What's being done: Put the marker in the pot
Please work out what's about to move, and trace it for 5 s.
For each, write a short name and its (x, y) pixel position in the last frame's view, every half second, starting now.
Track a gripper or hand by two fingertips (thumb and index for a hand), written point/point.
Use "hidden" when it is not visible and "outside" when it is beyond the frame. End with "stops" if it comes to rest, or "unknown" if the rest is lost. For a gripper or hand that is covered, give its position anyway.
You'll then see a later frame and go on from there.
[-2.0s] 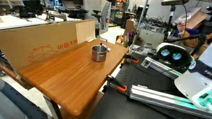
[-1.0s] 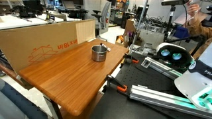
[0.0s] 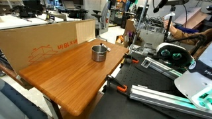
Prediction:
white marker with black cap: (105, 47) (105, 47) (105, 47) (105, 47) (105, 47) (105, 47) (104, 47) (100, 45) (96, 36) (95, 33) (95, 32)
operator's hand: (168, 21)/(164, 22) (159, 27)/(155, 29) (152, 32)/(148, 34) (147, 36)/(143, 38) (144, 37)/(141, 39) (144, 38)/(140, 40) (145, 35)/(141, 37) (149, 31)/(145, 33) (155, 23)/(151, 25) (159, 21)/(155, 23) (163, 21)/(159, 23)
gripper: (125, 11)/(110, 9) (124, 24)/(110, 23) (123, 33)/(111, 32) (116, 39)/(105, 38) (109, 42)/(99, 41) (107, 46)/(97, 45) (102, 46)/(98, 45) (98, 44)/(96, 44) (93, 35)/(91, 35) (95, 23)/(92, 23) (94, 25)/(91, 25)

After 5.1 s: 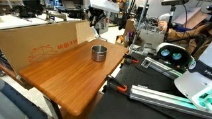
white marker with black cap: (95, 32) (95, 36) (97, 37) (100, 38) (102, 40) (103, 42) (103, 43) (102, 44) (100, 46) (97, 48) (98, 48)
operator's hand: (163, 21)/(159, 23) (166, 22)/(162, 23) (168, 23)/(164, 25) (168, 25)/(164, 26) (168, 28)/(163, 29) (166, 30)/(162, 32) (164, 30)/(160, 32) (163, 31)/(158, 33) (162, 31)/(158, 32) (163, 29)/(158, 30) (165, 20)/(160, 22)
gripper: (93, 26)/(91, 26) (93, 31)/(90, 31) (94, 29)/(91, 29) (96, 30)/(94, 31) (99, 32)/(96, 32) (101, 34)/(98, 34) (101, 36)/(98, 36) (98, 34)/(95, 35) (99, 39)/(96, 39) (102, 39)/(92, 40) (100, 34)/(86, 35)

